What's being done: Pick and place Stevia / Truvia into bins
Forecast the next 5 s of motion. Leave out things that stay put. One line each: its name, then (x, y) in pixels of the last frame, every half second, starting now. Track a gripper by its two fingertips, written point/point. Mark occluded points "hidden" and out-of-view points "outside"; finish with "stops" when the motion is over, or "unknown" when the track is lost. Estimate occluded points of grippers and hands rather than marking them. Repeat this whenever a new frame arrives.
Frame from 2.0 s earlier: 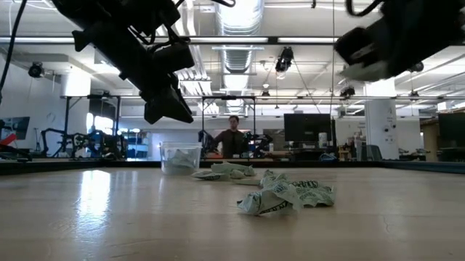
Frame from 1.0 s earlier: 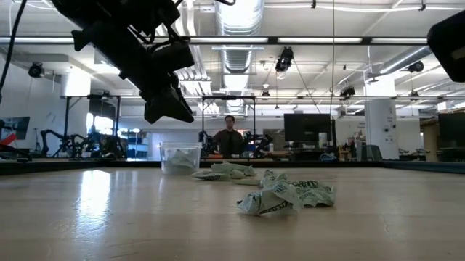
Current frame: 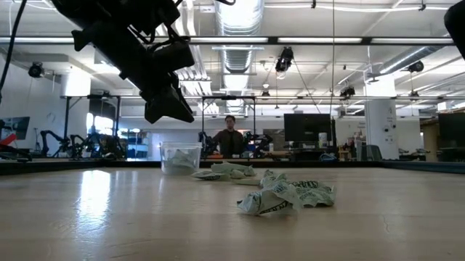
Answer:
robot's left gripper: (190, 114)/(192, 119) (190, 114)/(192, 119) (190, 113)/(192, 119) (191, 113)/(192, 119) (191, 113)/(192, 119) (191, 113)/(192, 119) (191, 113)/(192, 119) (191, 113)/(192, 119) (191, 114)/(193, 119) (195, 120)/(196, 124) (199, 135)/(196, 136)
robot's right gripper: outside outside outside outside outside outside outside outside outside outside (405, 47)/(383, 46)

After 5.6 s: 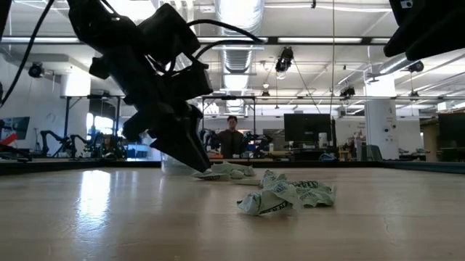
green sweetener packet: (210, 175) (211, 175) (212, 163) (203, 146) (193, 129) (182, 130) (184, 139) (185, 147) (186, 154) stops
green sweetener packet: (222, 169) (221, 169) (221, 168) (216, 169) (209, 171) stops
robot's left gripper: (208, 168)/(205, 171) (204, 178)/(202, 181) (204, 170)/(204, 170) (204, 124)/(204, 124) (190, 128)/(190, 128) (182, 130)/(182, 130) (180, 128)/(181, 133) (182, 123)/(183, 128) (182, 124)/(183, 129) (176, 128)/(177, 133) (176, 128)/(177, 133)
robot's right gripper: (405, 58)/(388, 55) (404, 57)/(390, 56) (404, 58)/(392, 57) (403, 59)/(393, 58) (404, 61)/(393, 59) (403, 61)/(393, 59) (403, 60)/(393, 59) (355, 40)/(345, 43) (326, 130)/(311, 130) (309, 178)/(294, 174) (311, 181)/(301, 178)

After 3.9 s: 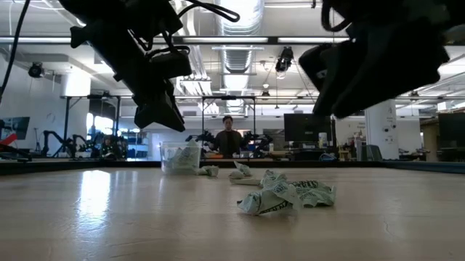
green sweetener packet: (312, 193) (312, 193) (312, 193) (312, 193) (312, 192) (312, 192) (304, 177) (306, 141) (354, 78) hidden hidden
robot's right gripper: (333, 117)/(319, 117) (311, 173)/(295, 169) (311, 180)/(300, 178) (311, 181)/(303, 179) (312, 184)/(304, 183) (308, 183)/(308, 183) (301, 173)/(301, 173) (310, 137)/(310, 137) (404, 72)/(404, 72) outside outside

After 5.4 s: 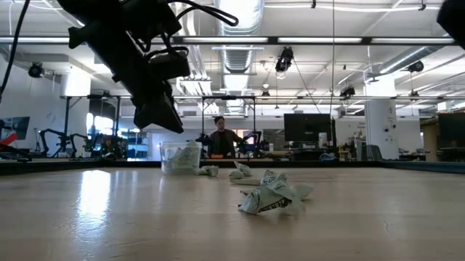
green sweetener packet: (209, 171) (209, 171) (209, 171) (209, 171) (209, 171) (209, 171) (212, 171) (222, 161) (221, 133) (195, 135) (185, 139)
robot's left gripper: (180, 126)/(181, 130) (196, 129)/(196, 132) (213, 148)/(211, 153) (219, 142)/(216, 147) (219, 160)/(214, 165) (216, 166)/(211, 171) (213, 174)/(210, 178) (220, 164)/(220, 164) (220, 135)/(220, 135) (191, 137)/(191, 137) (182, 140)/(181, 140)
robot's right gripper: outside (404, 80)/(389, 78) (358, 98)/(350, 96) (359, 98)/(351, 96) (361, 99)/(354, 97) (365, 100)/(358, 99) (364, 100)/(357, 99) (365, 102)/(358, 101) (367, 107)/(360, 105) stops

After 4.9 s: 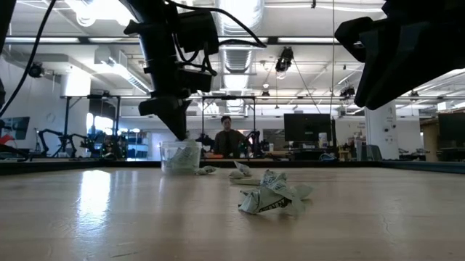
green sweetener packet: (185, 137) (188, 148) stops
green sweetener packet: (274, 180) (274, 180) (274, 180) (274, 180) (274, 180) (274, 180) (274, 180) (274, 180) (274, 180) (274, 180) (262, 181)
robot's left gripper: (182, 140)/(182, 140) (180, 136)/(177, 140) (175, 101)/(175, 103) (175, 73)/(173, 73) stops
robot's right gripper: (367, 107)/(360, 106) (365, 106)/(358, 105) (327, 81)/(320, 80) (315, 80)/(308, 80) (279, 143)/(274, 141) (294, 163)/(279, 157) (287, 177)/(274, 171) (285, 177)/(276, 173) (282, 177)/(273, 172) (282, 175)/(269, 169) (270, 200)/(258, 192)

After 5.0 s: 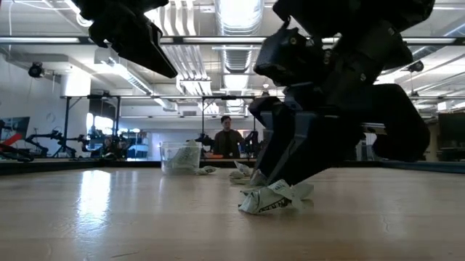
green sweetener packet: (262, 181) (268, 164) (274, 148) hidden hidden hidden hidden hidden hidden hidden hidden
robot's left gripper: (176, 75)/(174, 76) (175, 76)/(174, 77) (175, 76)/(174, 77) (175, 78)/(173, 79) (174, 80)/(172, 81) (174, 80)/(172, 81) (172, 83)/(170, 84) (178, 77)/(176, 78) (190, 73)/(187, 72) (231, 112)/(228, 116) (242, 160)/(238, 165)
robot's right gripper: (270, 200)/(258, 192) (263, 194)/(259, 191) (266, 155)/(266, 155) (332, 87)/(332, 87) outside outside outside outside outside outside outside

